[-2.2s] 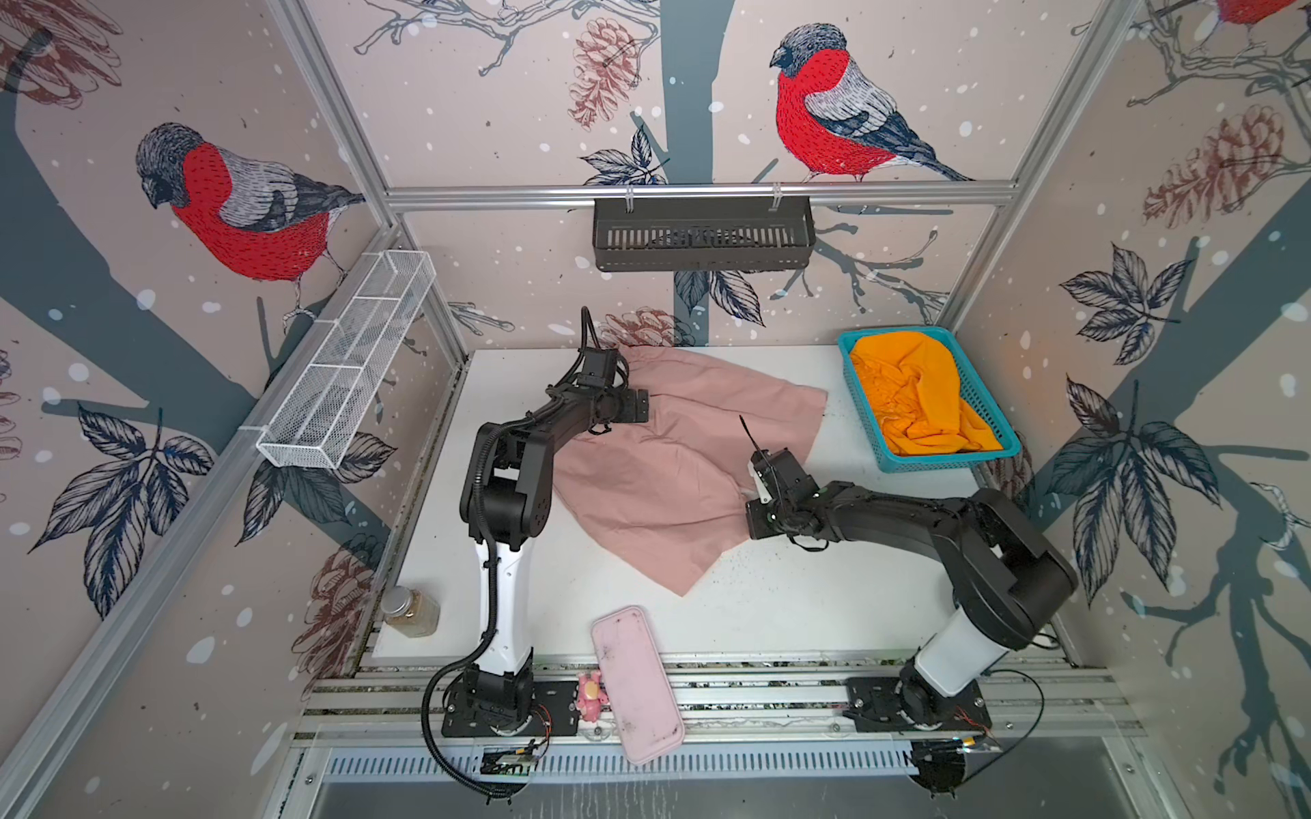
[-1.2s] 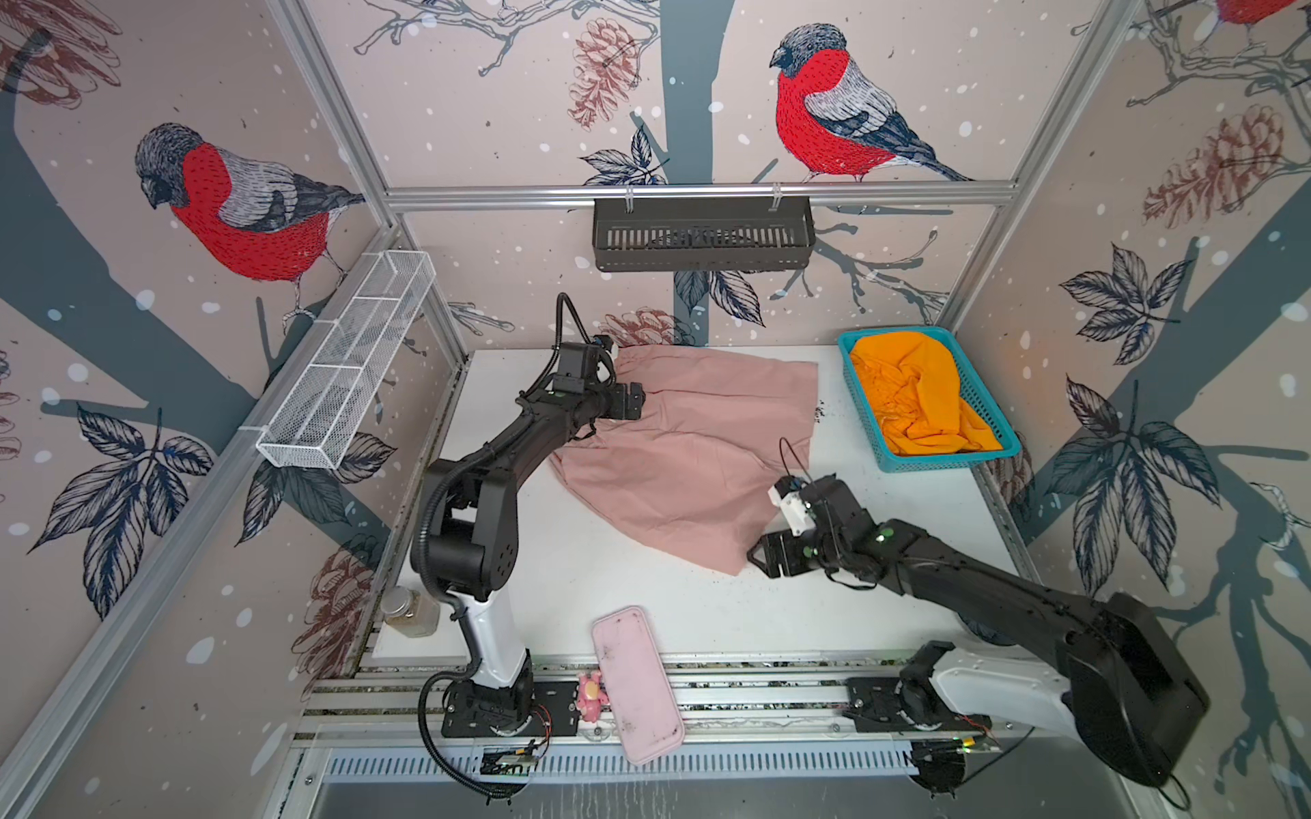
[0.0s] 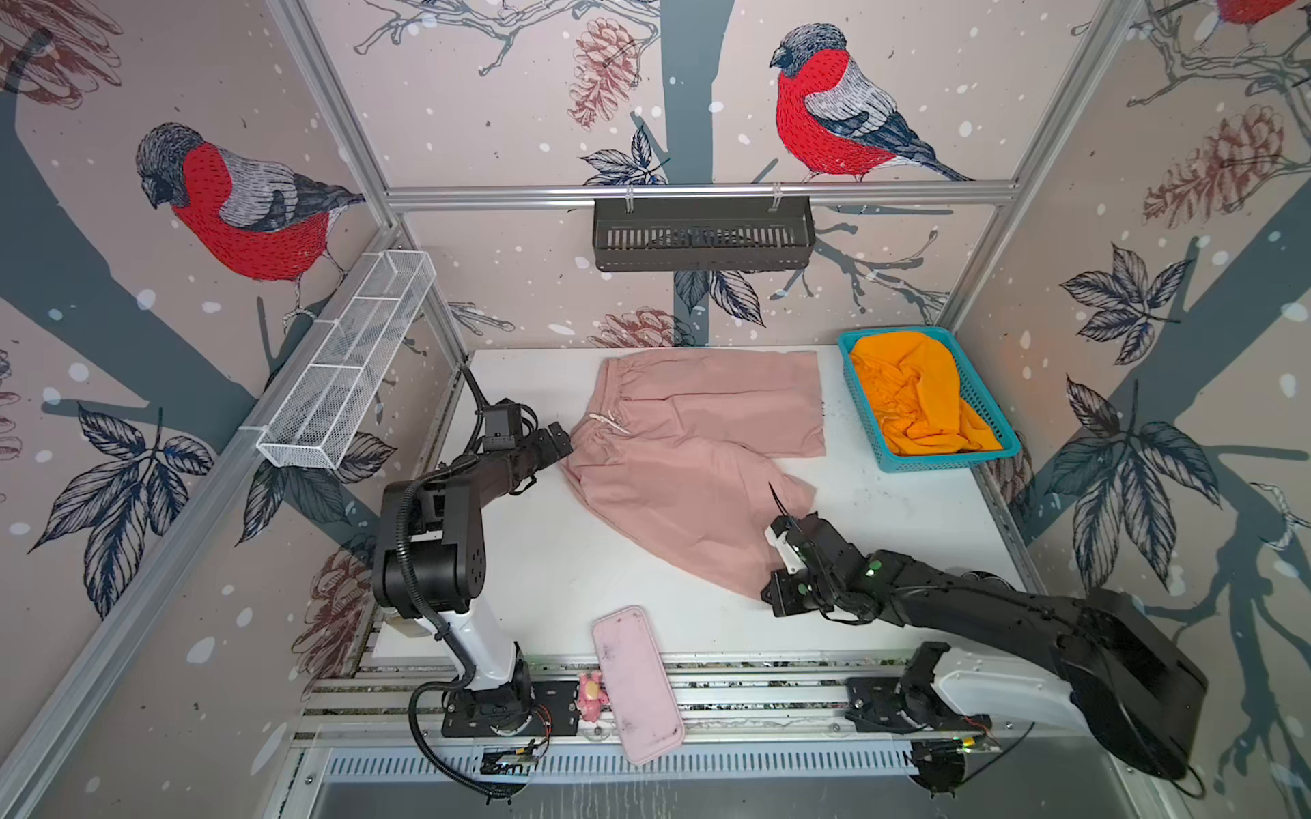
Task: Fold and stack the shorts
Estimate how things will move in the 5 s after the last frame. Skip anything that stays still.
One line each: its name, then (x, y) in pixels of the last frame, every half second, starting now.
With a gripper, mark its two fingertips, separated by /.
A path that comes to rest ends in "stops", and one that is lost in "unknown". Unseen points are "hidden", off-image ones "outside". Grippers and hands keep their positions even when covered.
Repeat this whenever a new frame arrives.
pink shorts: (701, 450) (701, 450) (695, 457) (689, 463) (691, 481) (692, 474) (689, 464) (698, 472) (698, 479) (683, 473) (670, 466)
robot's left gripper: (531, 459)/(568, 438) (556, 461)/(570, 453) (535, 441)/(538, 440) (523, 441)/(526, 440) (511, 460)/(515, 459) (521, 479)/(524, 478) (518, 466)/(521, 466) (511, 474)/(515, 473) (521, 487)/(524, 486) (527, 476)/(530, 476) (522, 458)/(531, 456)
robot's right gripper: (760, 595)/(760, 595) (761, 591)/(761, 591) (766, 575)/(766, 575) (785, 542)/(785, 542) (809, 514)/(809, 514) (823, 420)/(823, 420) (802, 397)/(802, 397) (838, 437)/(838, 437) (819, 419)/(819, 419) (779, 387)/(779, 387) (765, 390)/(770, 388)

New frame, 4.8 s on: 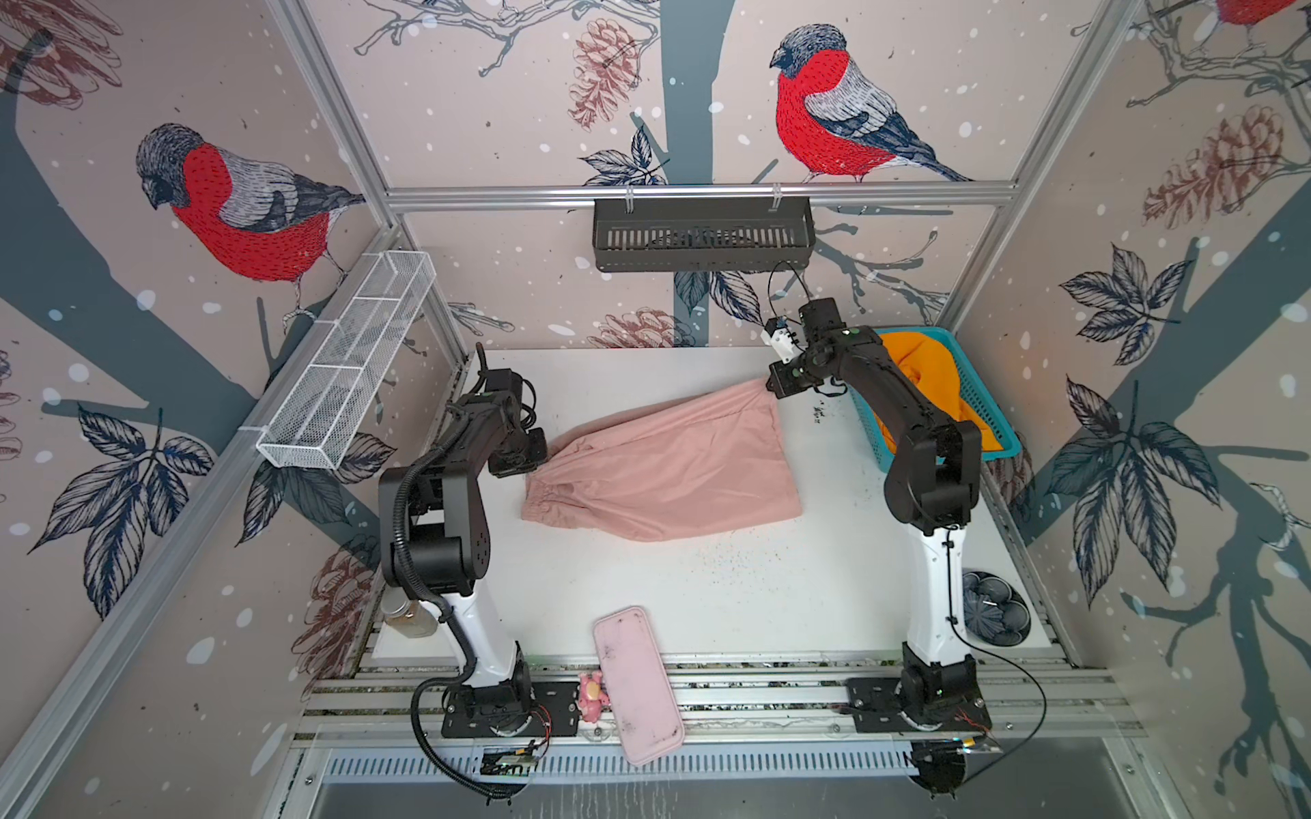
pink shorts: (676, 467) (664, 465) (665, 465) (669, 467) (691, 485) (696, 489) (696, 489) (694, 487) (693, 487) (689, 487) (688, 471)
robot's left gripper: (528, 468)/(531, 468) (495, 446)/(543, 432) (527, 454)/(571, 438) (511, 456)/(556, 437) (520, 440)/(561, 422) (549, 456)/(587, 444) (550, 450)/(588, 441) (542, 448)/(577, 436) (560, 448)/(578, 441) (562, 437)/(565, 435) (555, 421)/(558, 420)
robot's right gripper: (771, 384)/(771, 384) (750, 383)/(772, 377) (769, 440)/(799, 440) (769, 473)/(781, 474) (798, 515)/(801, 516) (803, 454)/(823, 458) (798, 446)/(805, 448) (798, 437)/(798, 437) (795, 440)/(795, 440) (800, 426)/(800, 426) (808, 390)/(808, 390)

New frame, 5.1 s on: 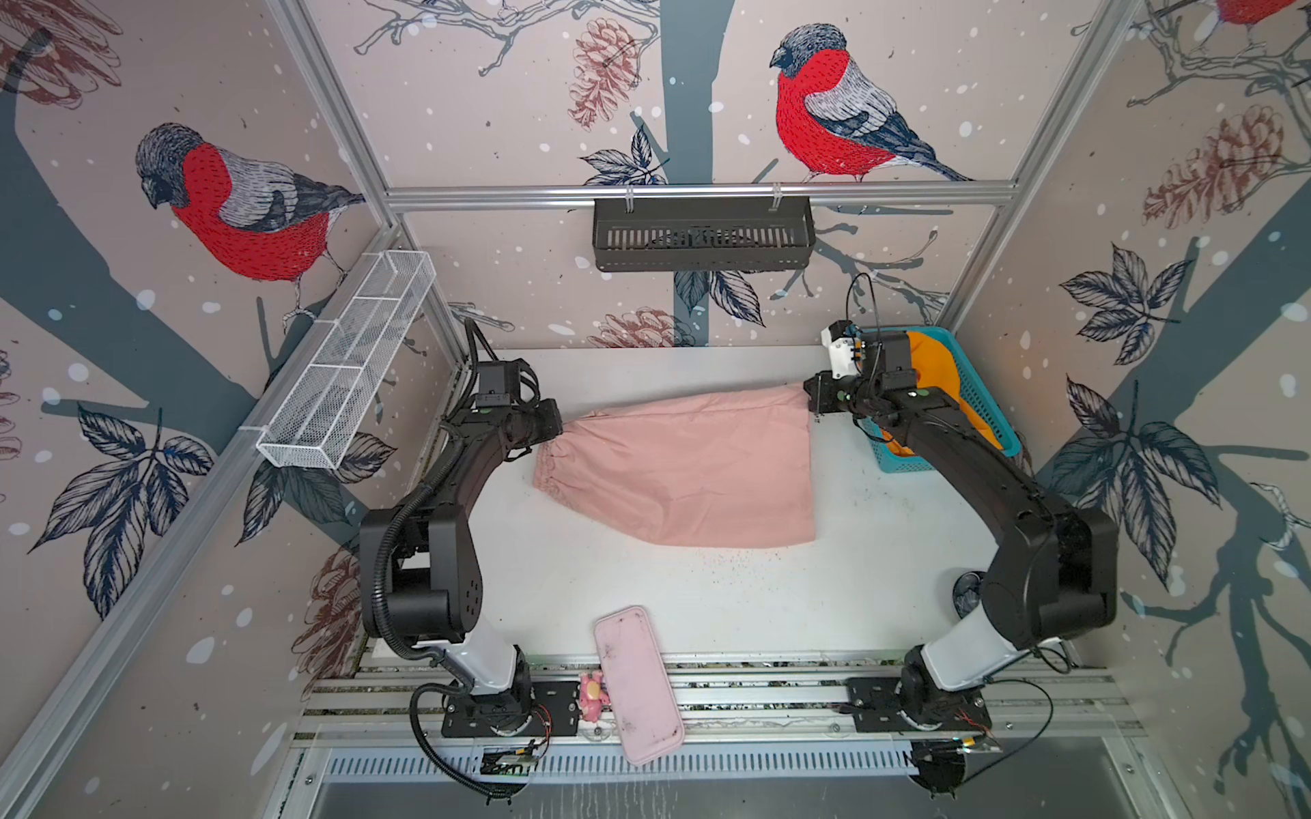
robot's left gripper: (554, 422)/(558, 421) (558, 434)/(561, 433) (534, 422)/(575, 410) (570, 435)/(609, 425) (575, 444)/(612, 434) (579, 463)/(617, 453) (529, 406)/(579, 395) (495, 455)/(550, 444) (436, 467)/(488, 441) (430, 481)/(481, 453) (430, 484)/(482, 456)
robot's right gripper: (806, 385)/(806, 385) (788, 396)/(789, 396) (773, 390)/(794, 389) (751, 472)/(760, 470) (767, 531)/(776, 531) (807, 501)/(817, 504) (769, 439)/(796, 433) (652, 469)/(676, 443) (577, 522)/(597, 478) (563, 532)/(574, 489) (560, 545)/(568, 502)

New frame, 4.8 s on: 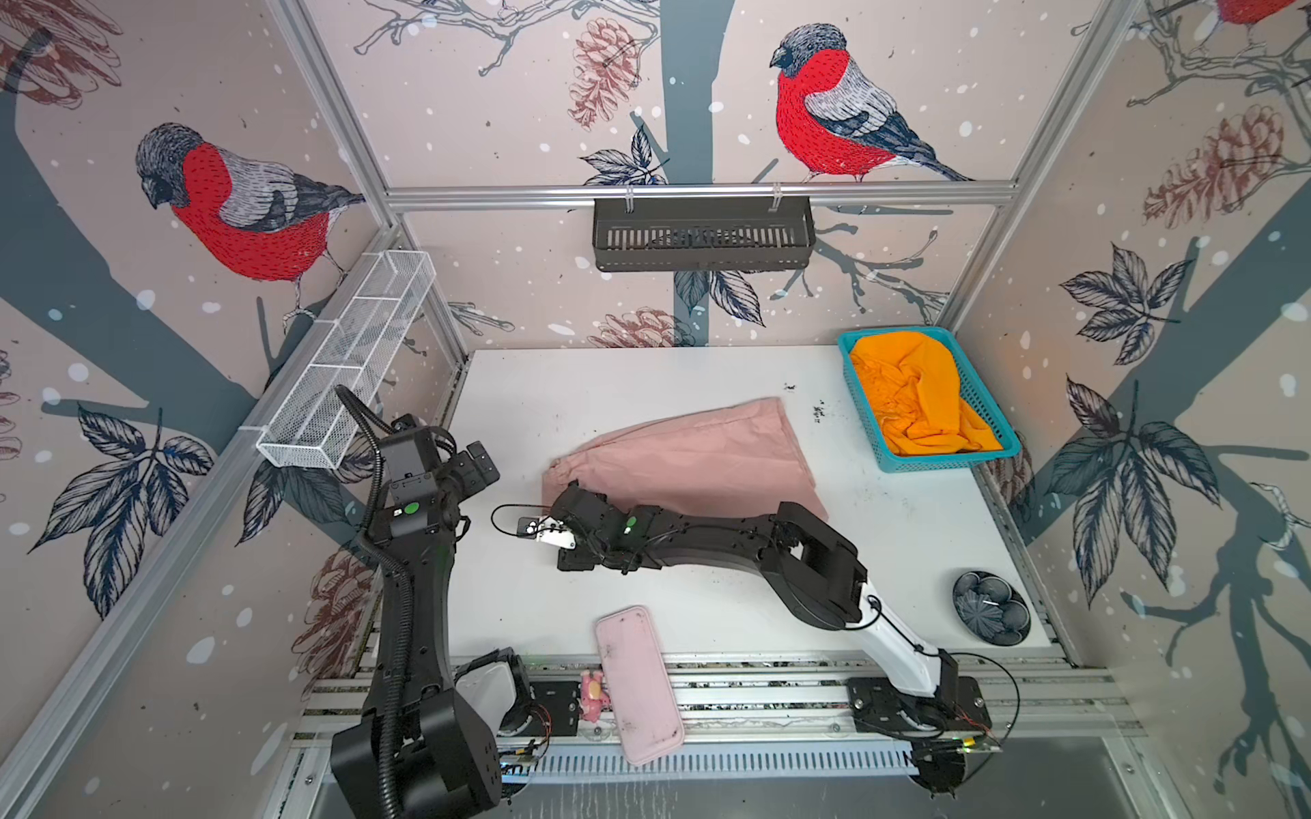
pink shorts: (688, 481) (690, 479) (706, 475) (714, 473) (711, 475) (707, 477) (703, 479) (672, 486) (649, 487) (629, 489) (630, 495)
robot's left gripper: (429, 484)/(481, 456) (431, 486)/(482, 458) (447, 485)/(495, 456) (514, 517)/(543, 485) (545, 507)/(566, 476) (569, 501)/(590, 474) (579, 486)/(581, 485) (563, 456)/(567, 454) (548, 426)/(551, 424) (531, 419)/(535, 418) (554, 408)/(558, 407)
robot's right gripper: (561, 546)/(569, 502) (565, 526)/(571, 497) (582, 518)/(583, 517) (599, 513)/(599, 512) (588, 515)/(588, 514) (577, 523)/(577, 521) (573, 532)/(578, 519) (637, 498)/(652, 477) (613, 535)/(614, 533) (565, 549)/(568, 538) (662, 547)/(667, 538)

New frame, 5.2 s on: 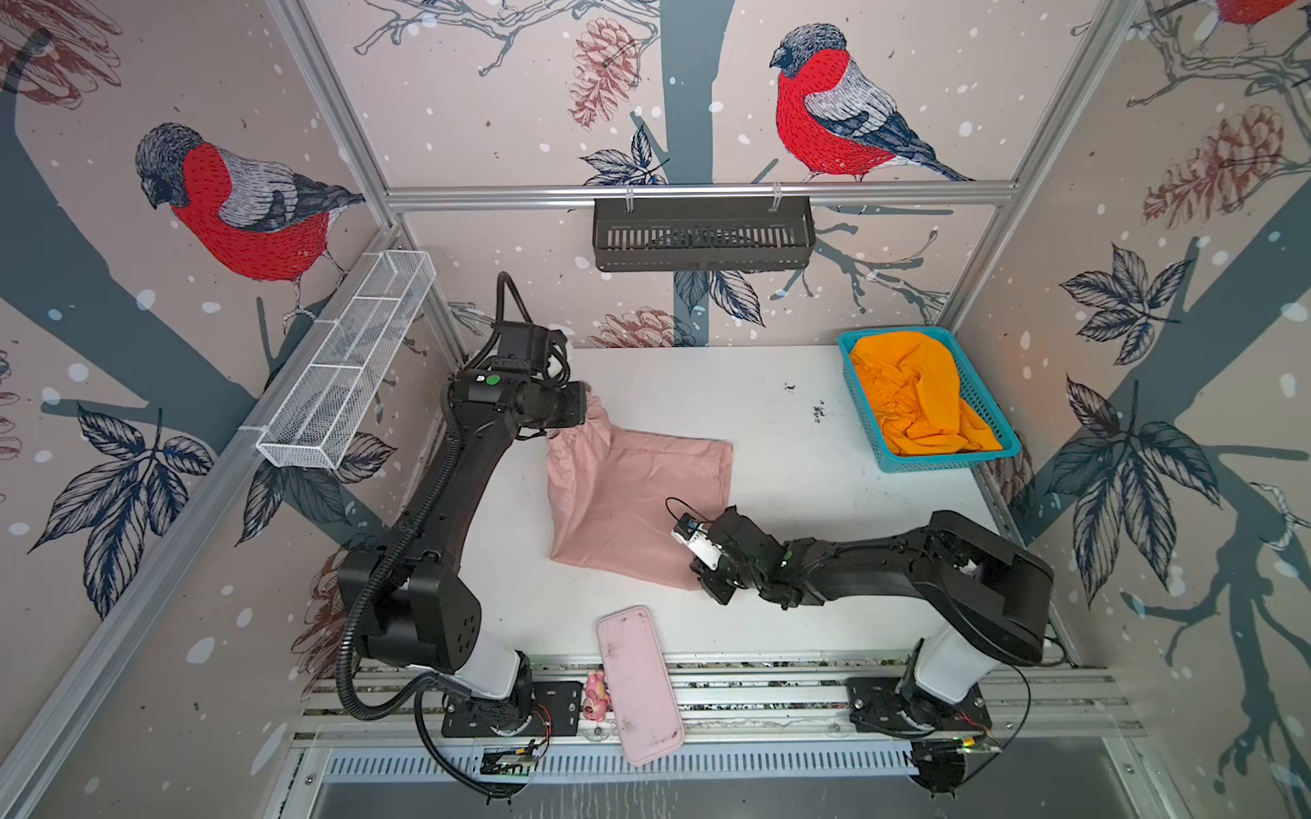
robot's left gripper: (580, 409)/(584, 409) (582, 405)/(586, 405) (552, 409)/(556, 409) (548, 410)/(552, 409) (582, 415)/(586, 415) (625, 437)/(629, 437) (670, 470)/(673, 471) (676, 470)/(715, 477) (577, 428)/(627, 425) (605, 486)/(616, 484) (593, 461)/(622, 457)
robot's right gripper: (690, 567)/(693, 562) (611, 543)/(614, 538) (555, 555)/(556, 551) (552, 562)/(556, 550) (670, 574)/(672, 569) (676, 587)/(677, 584) (672, 586)/(674, 583) (677, 587)/(689, 567) (680, 528)/(685, 521) (693, 557)/(695, 553) (662, 510)/(677, 489)

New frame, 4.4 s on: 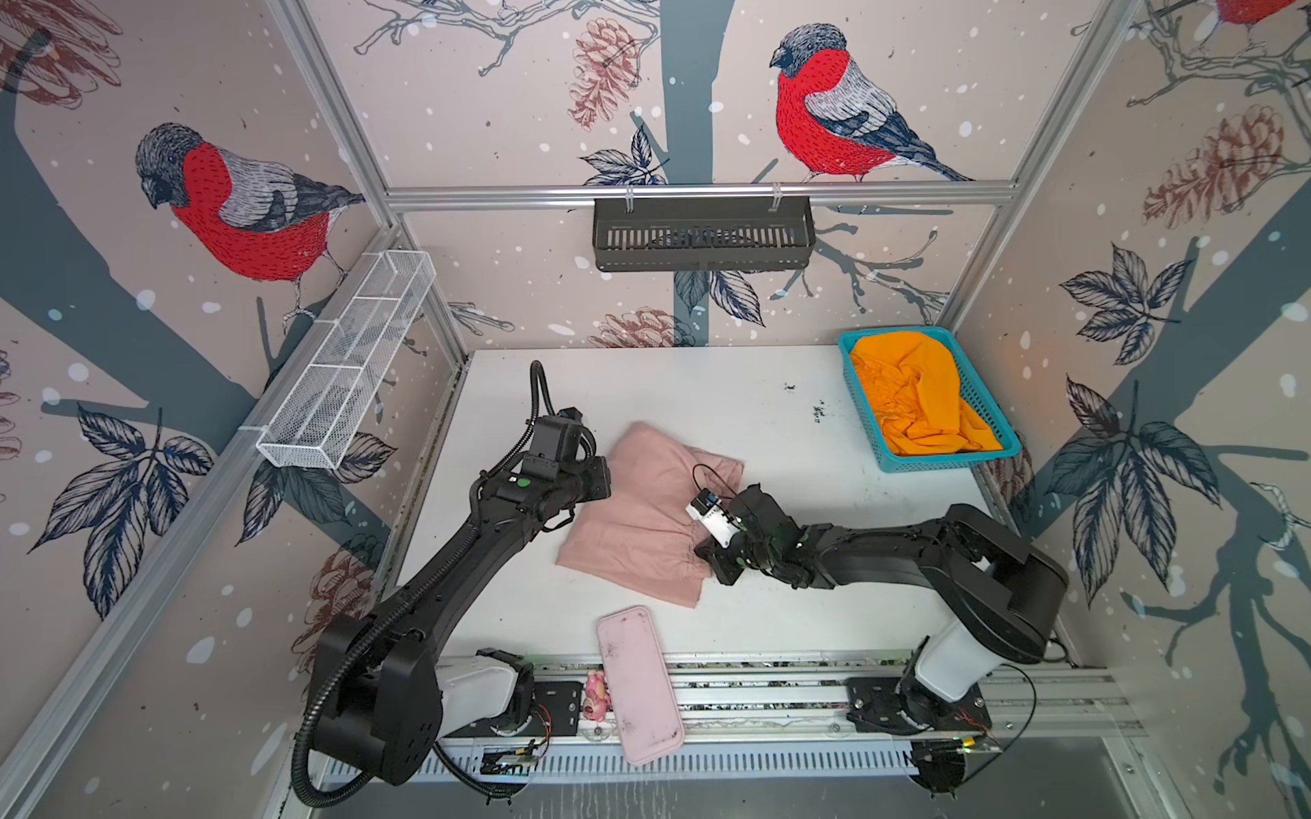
pink shorts: (649, 514) (655, 497) (661, 480) (672, 470) (672, 467) (678, 475) (617, 493) (605, 486) (593, 461) (588, 446) (588, 444)
robot's left gripper: (598, 476)/(610, 474) (601, 463)/(622, 460) (579, 473)/(610, 468) (579, 492)/(621, 481) (593, 509)/(633, 496) (593, 490)/(634, 480) (583, 489)/(628, 479) (586, 546)/(632, 534) (555, 519)/(597, 499) (557, 468)/(603, 454) (584, 473)/(629, 469)
robot's right gripper: (695, 551)/(696, 550) (667, 515)/(682, 495) (638, 495)/(652, 476) (656, 438)/(682, 423) (718, 441)/(742, 434) (730, 471)/(746, 469) (656, 500)/(673, 496) (696, 482)/(725, 473) (716, 488)/(746, 479) (725, 488)/(755, 478) (728, 491)/(758, 480)

